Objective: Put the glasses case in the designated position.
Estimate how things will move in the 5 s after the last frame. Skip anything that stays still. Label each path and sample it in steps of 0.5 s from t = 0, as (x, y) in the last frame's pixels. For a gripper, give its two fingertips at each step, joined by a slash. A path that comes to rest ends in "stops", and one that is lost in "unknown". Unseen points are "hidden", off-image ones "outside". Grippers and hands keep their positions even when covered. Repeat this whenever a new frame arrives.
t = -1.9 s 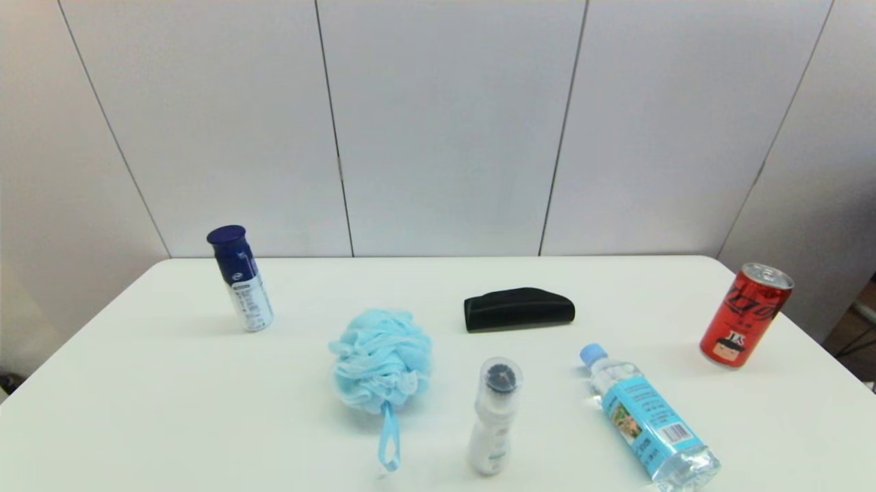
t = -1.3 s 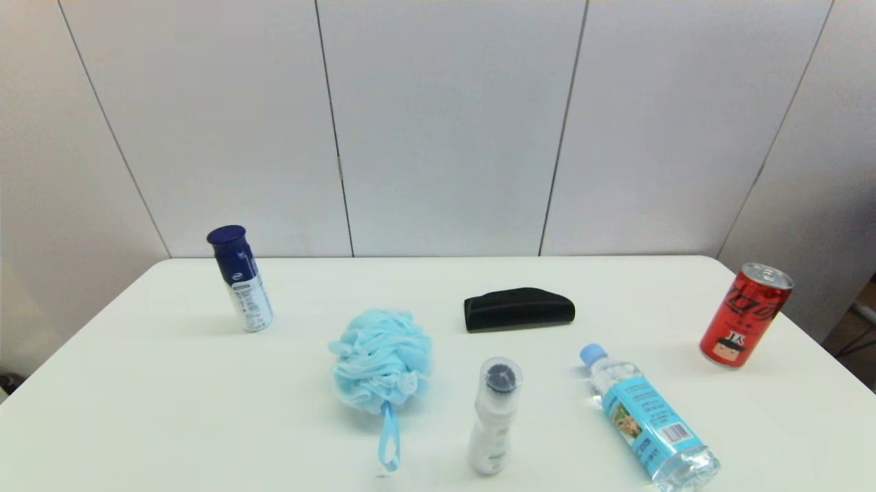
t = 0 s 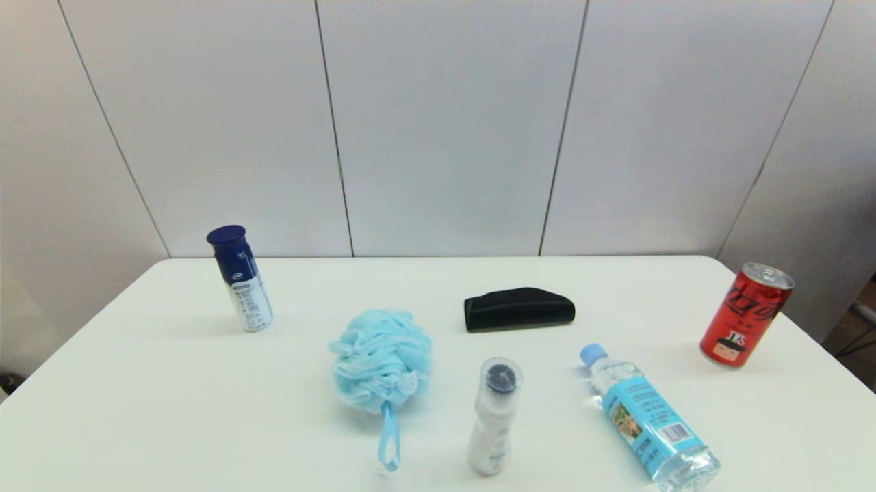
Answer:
robot's right gripper: outside (743, 123)/(813, 68) (655, 187)/(683, 121) (614, 264)/(618, 199) (566, 279)/(568, 218) (552, 294)/(554, 239) (549, 311)/(549, 257) (541, 319)/(542, 267) (528, 319)/(532, 269) (527, 325)/(531, 275) (526, 322)/(530, 282)

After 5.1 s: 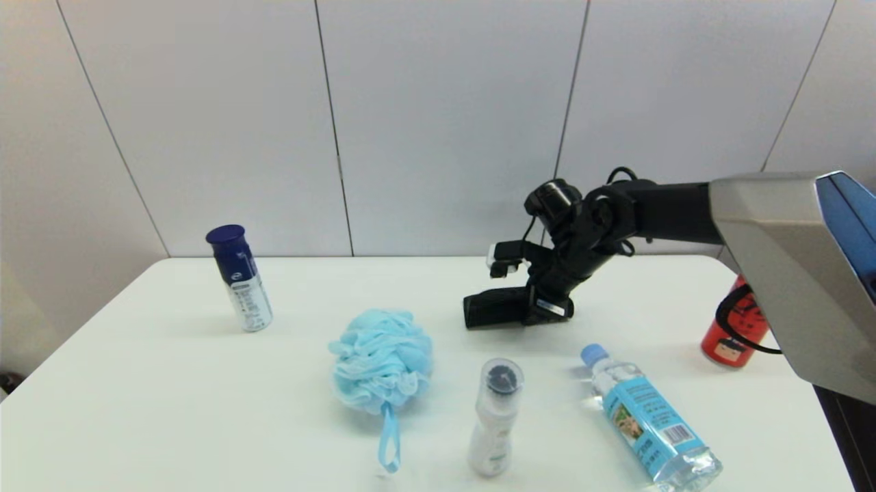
black glasses case: (517, 306) (514, 304) (495, 292) (475, 280) (455, 270) (436, 272) (420, 275) (414, 283) (409, 290) (409, 294) (408, 297)
robot's right gripper: (526, 320)/(530, 284) (529, 307)/(530, 294) (537, 284)/(539, 272) (522, 264)/(526, 251) (479, 274)/(484, 261) (455, 274)/(461, 262) (440, 278)/(446, 266) (431, 292)/(437, 281) (432, 295)/(438, 284) (430, 300)/(442, 278) (428, 303)/(449, 263)

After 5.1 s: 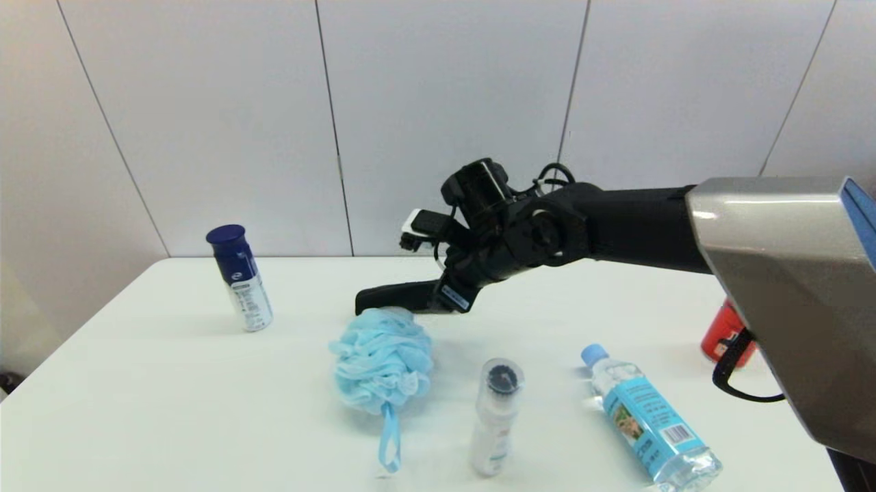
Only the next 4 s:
robot's right gripper: (430, 300)/(452, 259) (492, 256)/(522, 212) (611, 184)/(664, 142) (720, 154)/(806, 127) (818, 167)/outside outside outside outside outside

